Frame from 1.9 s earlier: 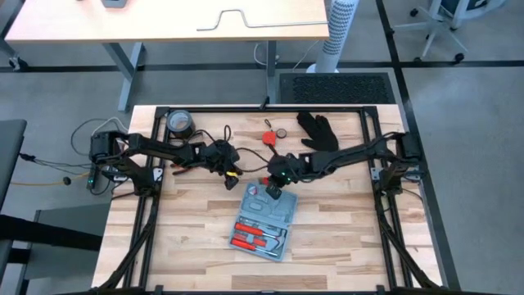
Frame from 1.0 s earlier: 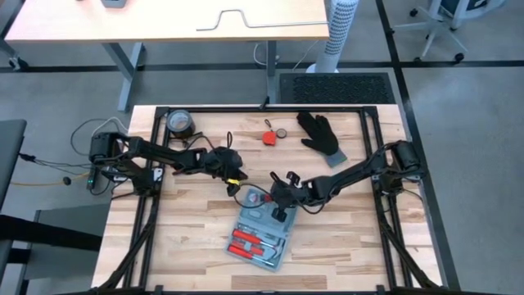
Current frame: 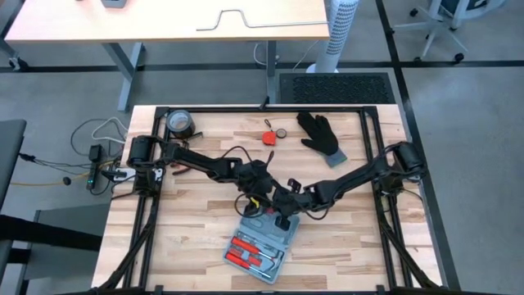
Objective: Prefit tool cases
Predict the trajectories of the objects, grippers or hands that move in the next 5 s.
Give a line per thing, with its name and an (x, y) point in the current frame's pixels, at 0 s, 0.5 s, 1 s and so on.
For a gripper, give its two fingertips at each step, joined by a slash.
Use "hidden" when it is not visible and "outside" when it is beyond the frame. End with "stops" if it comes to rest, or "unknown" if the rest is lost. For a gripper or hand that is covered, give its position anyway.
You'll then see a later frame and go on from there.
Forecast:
open blue tool case: (261, 243) (261, 243) (261, 243) (261, 244) (262, 249) (272, 251) (274, 246) (261, 234) (252, 227) stops
red and black hex key set: (269, 211) (269, 210) (269, 208) (269, 208) (267, 214) (268, 217) (265, 213) (262, 204) (261, 199) stops
left gripper: (261, 211)/(269, 206) (259, 211)/(267, 209) (261, 207)/(269, 203) (261, 205)/(270, 200) (259, 212)/(267, 211) (257, 216)/(266, 215) (253, 210)/(262, 210) (249, 201)/(259, 202) (249, 198)/(259, 198) (252, 195)/(261, 194) (255, 195)/(262, 192)
right gripper: (270, 213)/(272, 208) (270, 212)/(273, 207) (274, 216)/(278, 210) (277, 220)/(281, 212) (276, 220)/(279, 212) (273, 220)/(276, 213) (269, 214)/(271, 208) (265, 206)/(268, 200) (263, 201)/(266, 196) stops

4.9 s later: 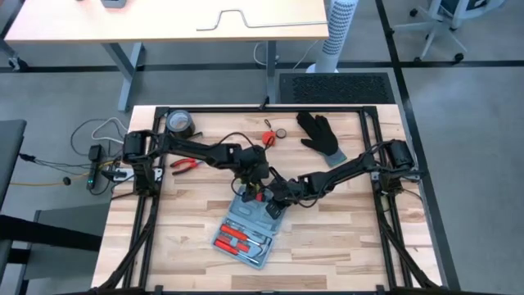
open blue tool case: (251, 226) (251, 226) (251, 225) (251, 225) (251, 225) (249, 225) (251, 221) (253, 217) stops
red and black hex key set: (260, 197) (260, 196) (258, 195) (257, 195) (256, 195) (253, 196) (253, 191) (254, 187) stops
left gripper: (255, 195)/(262, 193) (256, 195)/(263, 192) (255, 196)/(262, 193) (255, 201)/(263, 197) (249, 201)/(254, 197) (246, 208)/(249, 203) (247, 205)/(251, 200) (249, 202)/(252, 197) (248, 202)/(251, 196) (246, 198)/(251, 193) (244, 186)/(247, 181)
right gripper: (262, 199)/(264, 193) (262, 198)/(264, 193) (263, 197)/(265, 191) (263, 196)/(265, 190) (263, 196)/(265, 190) (262, 194)/(264, 188) (259, 192)/(261, 186) (256, 189)/(258, 184) stops

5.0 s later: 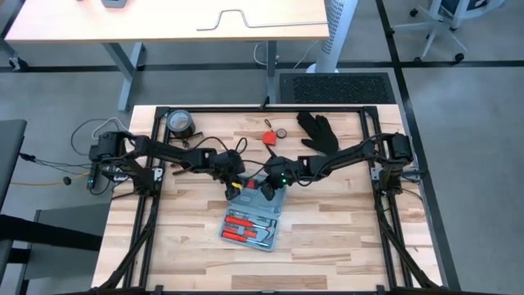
open blue tool case: (253, 215) (255, 214) (257, 213) (260, 220) stops
red and black hex key set: (251, 184) (254, 184) (257, 184) (265, 190) (270, 191) (271, 190) (272, 191) (275, 197) stops
left gripper: (244, 186)/(247, 181) (247, 186)/(250, 181) (250, 185)/(253, 180) (254, 191)/(258, 186) (255, 192)/(259, 187) (259, 190)/(262, 186) (262, 188)/(265, 184) (270, 194)/(274, 189) (264, 188)/(267, 184) (264, 184)/(268, 179) (264, 190)/(268, 186)
right gripper: (255, 187)/(256, 181) (257, 186)/(259, 181) (260, 186)/(261, 180) (266, 194)/(269, 188) (273, 201)/(276, 195) (277, 198)/(280, 192) (278, 189)/(280, 184) (280, 190)/(282, 184) (280, 190)/(282, 184) (277, 195)/(279, 189) (273, 199)/(277, 192)

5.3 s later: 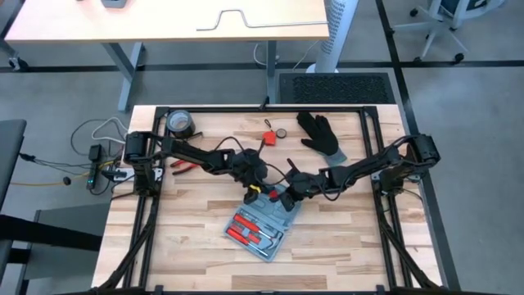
left gripper: (264, 193)/(269, 189) (261, 191)/(267, 187) (264, 194)/(269, 189) (265, 195)/(269, 191) (266, 197)/(270, 192) (261, 196)/(266, 192) (249, 192)/(254, 188) (238, 203)/(240, 199) (244, 211)/(246, 207) stops
right gripper: (271, 201)/(276, 194) (269, 201)/(275, 194) (270, 200)/(275, 193) (270, 198)/(274, 192) (270, 197)/(274, 190) (268, 194)/(270, 188) (262, 190)/(261, 186) (254, 196)/(254, 193) (253, 204)/(253, 201) (261, 206)/(260, 203) (292, 218)/(293, 214)

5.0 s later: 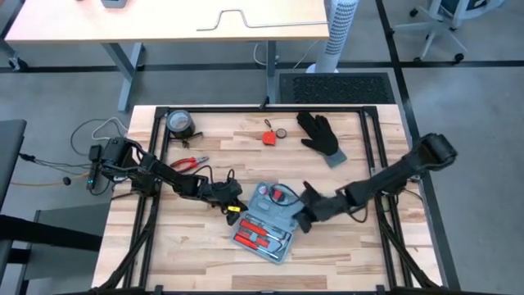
open blue tool case: (268, 223) (269, 220) (274, 212) stops
red and black hex key set: (278, 195) (277, 192) (274, 185) stops
left gripper: (246, 211)/(247, 207) (247, 209)/(248, 206) (249, 209)/(250, 206) (251, 201)/(253, 197) (251, 163)/(253, 158) (248, 138)/(251, 132) (257, 138)/(262, 129) (265, 138)/(271, 127) (266, 138)/(275, 127) stops
right gripper: (292, 218)/(293, 214) (290, 209)/(291, 205) (286, 195)/(287, 191) (292, 194)/(292, 190) (293, 184)/(293, 179) (293, 168)/(294, 163) (293, 161)/(293, 156) (292, 155)/(293, 151) stops

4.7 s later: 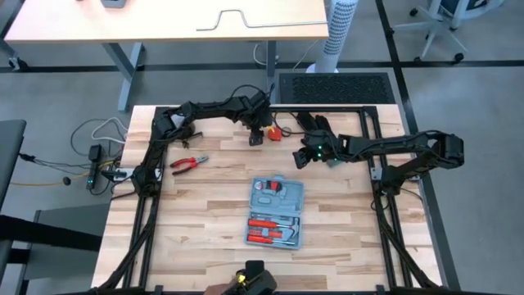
right gripper: (292, 155)/(293, 151) (292, 155)/(293, 151) (292, 155)/(293, 151) (293, 156)/(293, 152) (293, 156)/(294, 152) (294, 154)/(295, 150) (295, 150)/(296, 145) (293, 146)/(294, 141) (288, 143)/(289, 137) (282, 142)/(285, 136) (285, 140)/(287, 133)

